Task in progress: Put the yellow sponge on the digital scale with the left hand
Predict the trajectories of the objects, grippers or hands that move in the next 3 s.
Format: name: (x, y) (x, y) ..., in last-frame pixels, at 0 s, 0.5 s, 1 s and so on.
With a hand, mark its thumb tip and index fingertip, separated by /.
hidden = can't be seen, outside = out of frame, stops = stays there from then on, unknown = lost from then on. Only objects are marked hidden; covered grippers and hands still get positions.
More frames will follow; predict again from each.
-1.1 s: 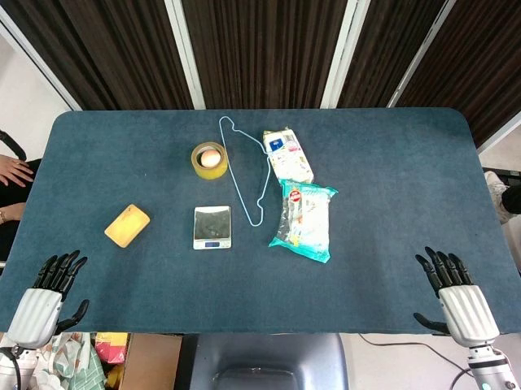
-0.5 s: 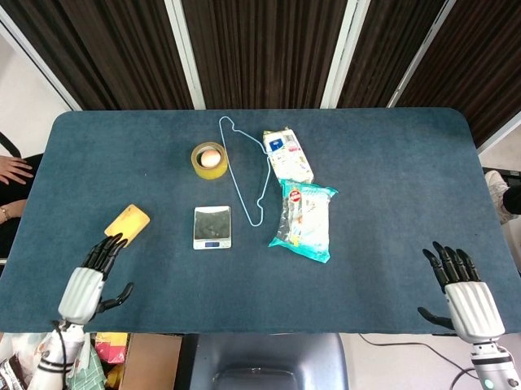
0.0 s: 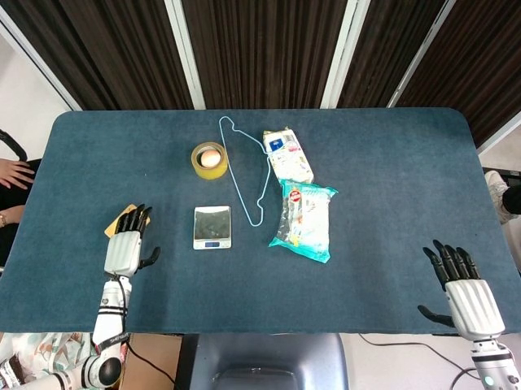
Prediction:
yellow sponge: (127, 226) (127, 226) (125, 226) (148, 219) (188, 215) (206, 219) (207, 220)
left robot hand: (158, 247)/(151, 208) (141, 239)/(130, 202) (135, 239)/(124, 205) (156, 231)/(151, 202) (197, 227)/(192, 197) (215, 230)/(210, 200) (213, 233)/(210, 198)
right robot hand: (418, 306)/(423, 248) (419, 309)/(425, 249) (421, 309)/(427, 249) (419, 310)/(424, 250) (421, 309)/(427, 249) (429, 307)/(438, 246) (432, 306)/(443, 245)
bystander's human hand: (10, 187)/(27, 188) (7, 197)/(24, 201) stops

